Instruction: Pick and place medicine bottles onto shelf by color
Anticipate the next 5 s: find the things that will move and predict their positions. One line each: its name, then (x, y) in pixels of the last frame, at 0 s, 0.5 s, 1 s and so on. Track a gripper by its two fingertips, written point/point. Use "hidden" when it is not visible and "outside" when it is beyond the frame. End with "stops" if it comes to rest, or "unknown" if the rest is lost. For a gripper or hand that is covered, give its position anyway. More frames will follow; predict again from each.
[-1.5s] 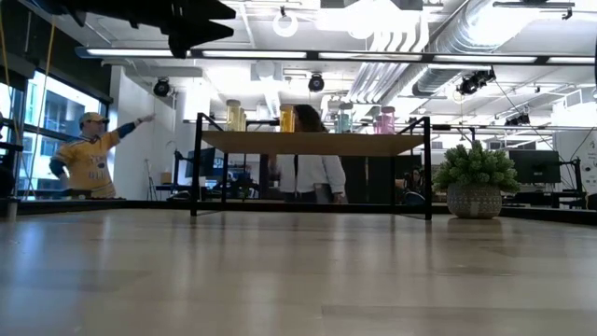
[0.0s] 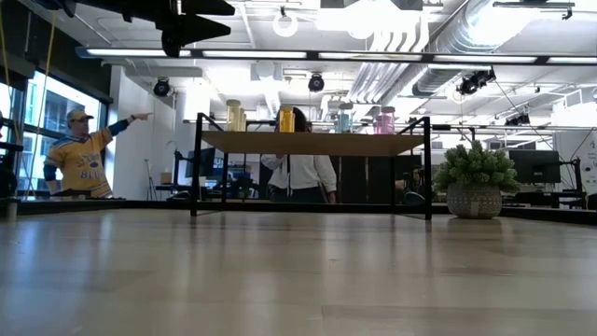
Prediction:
orange medicine bottle: hidden hidden hidden (354, 93) (329, 75) (304, 58) (289, 48) (289, 48) (289, 48) (290, 53) (290, 48)
robot's left gripper: (231, 30)/(235, 13) (231, 29)/(235, 12) (235, 17)/outside (226, 32)/(219, 6) (230, 46)/(221, 19) (268, 59)/(263, 32) (295, 73)/(293, 48) (293, 71)/(292, 55) (292, 65)/(291, 53) (295, 73)/(296, 65) (296, 57)/(300, 50)
robot's right gripper: outside outside outside (348, 62)/(357, 81) (296, 17)/(304, 35) (298, 34)/(306, 50) (297, 29)/(304, 45) (297, 29)/(304, 45) (295, 27)/(302, 47) (290, 32)/(299, 57) outside/(290, 12)

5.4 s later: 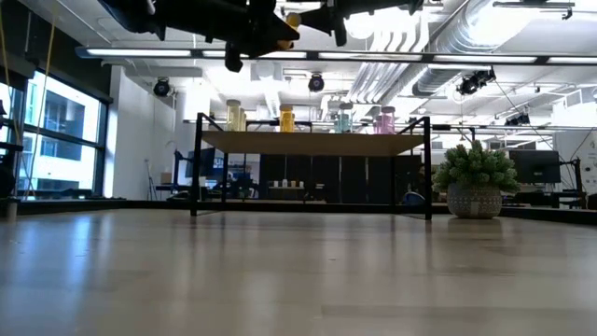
orange medicine bottle: (289, 31) (289, 19) (289, 20) (290, 23) (292, 37) (289, 57) (281, 96) (313, 78) (303, 76) (292, 74) (293, 72)
robot's left gripper: (294, 43)/(299, 37) (295, 30)/(299, 24) (295, 30)/(299, 24) (295, 32)/(299, 26) (289, 51)/(299, 39) (253, 24)/(261, 11) (236, 16)/(243, 3) (235, 21)/(242, 9) stops
robot's right gripper: outside/(291, 18) (287, 1)/(291, 20) outside/(288, 12) (287, 3)/(288, 12) (290, 19)/(293, 27) (284, 39)/(289, 46) (272, 80)/(280, 84) (301, 64)/(310, 66) (319, 93)/(329, 94) (283, 114)/(294, 117) (282, 44)/(292, 48)

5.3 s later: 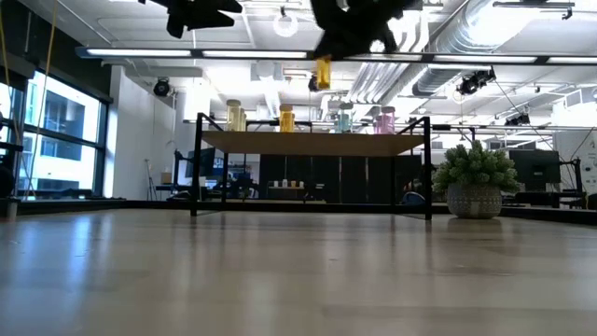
orange medicine bottle: (323, 72) (331, 58) (287, 83) (282, 100) (284, 117) stops
robot's left gripper: (235, 23)/(242, 11) (233, 23)/(241, 13) (233, 24)/(240, 14) (232, 24)/(240, 14) (231, 25)/(240, 15) (231, 25)/(240, 15) (232, 23)/(240, 13) (232, 20)/(241, 9) (223, 14)/(231, 2) (179, 19)/(176, 0) (157, 61)/(147, 40)
robot's right gripper: (314, 56)/(322, 58) (329, 37)/(334, 45) (281, 64)/(287, 69) (274, 85)/(282, 88) (274, 101)/(281, 103) (275, 102)/(282, 104) (274, 103)/(283, 106) (274, 98)/(284, 101) (281, 63)/(291, 69) outside/(294, 9) outside

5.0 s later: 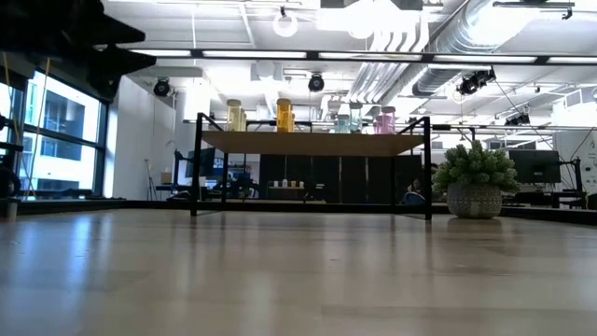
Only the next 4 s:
robot's left gripper: (157, 61)/(147, 40) (153, 99)/(144, 82) stops
robot's right gripper: outside outside (448, 0)/(446, 18) (469, 49)/(464, 65) (469, 107)/(469, 119) (471, 113)/(471, 124) stops

